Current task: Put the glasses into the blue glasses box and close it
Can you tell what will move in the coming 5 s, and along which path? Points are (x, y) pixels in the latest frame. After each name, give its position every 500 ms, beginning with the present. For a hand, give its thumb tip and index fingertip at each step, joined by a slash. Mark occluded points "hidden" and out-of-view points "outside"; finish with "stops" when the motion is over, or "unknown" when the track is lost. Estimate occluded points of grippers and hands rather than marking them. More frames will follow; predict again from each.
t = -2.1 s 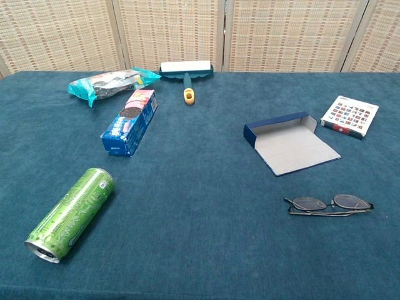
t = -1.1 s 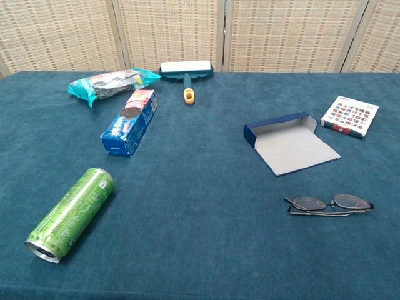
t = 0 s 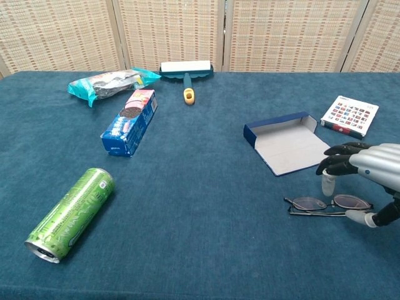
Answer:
thin-framed glasses: (329, 205) (329, 206) (327, 207) (331, 184) (324, 134) (303, 133) (295, 140) (293, 144) (287, 139) (284, 135) (285, 132)
right robot hand: (347, 213)/(327, 194) (337, 211)/(325, 199) (329, 208)/(325, 202) (331, 181)/(327, 177) (322, 132)/(319, 127) (304, 132)/(302, 128) (299, 139)/(284, 115) (300, 143)/(267, 95) (288, 136)/(258, 88) (282, 134)/(254, 87) (283, 131)/(257, 85)

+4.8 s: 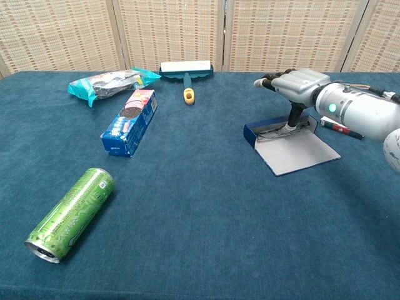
thin-framed glasses: (283, 131) (287, 134) (299, 138) (289, 134) (283, 131) (283, 131) (283, 131) (283, 131) (283, 131) (277, 129) (266, 126)
blue glasses box: (291, 142) (291, 142) (294, 141) (294, 141) (294, 141) (294, 141) (294, 141) (294, 141) (294, 141) (287, 138) (275, 132)
right robot hand: (281, 130)/(255, 84) (286, 133)/(259, 86) (306, 132)/(274, 85) (290, 131)/(263, 84) (280, 131)/(255, 84) (288, 131)/(261, 81) (319, 144)/(286, 90) (338, 158)/(303, 104) (337, 161)/(300, 109) (330, 155)/(294, 104) (316, 146)/(284, 98)

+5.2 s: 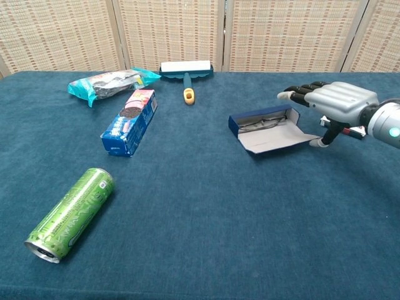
thin-framed glasses: (262, 124) (258, 123) (258, 123) (262, 127) (282, 144) (299, 153) (290, 142) hidden hidden hidden hidden
blue glasses box: (270, 129) (263, 125) (263, 125) (267, 127) (289, 142) (307, 152) (297, 140) (289, 136) (285, 135) stops
right robot hand: (310, 143)/(278, 96) (284, 133)/(266, 109) (280, 133)/(277, 126) (288, 135)/(288, 130) (314, 146)/(313, 140) (330, 146)/(329, 140) (313, 135)/(311, 128) (299, 126)/(286, 114) (289, 124)/(264, 89) (290, 128)/(262, 88) (298, 139)/(272, 106)

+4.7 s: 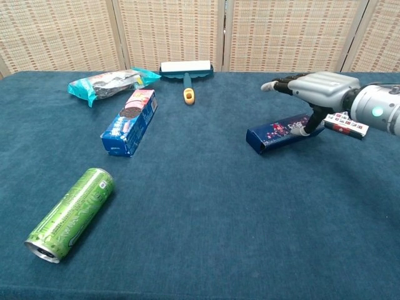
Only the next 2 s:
right robot hand: (291, 131)/(262, 88) (302, 144)/(278, 118) (298, 144)/(285, 120) outside outside

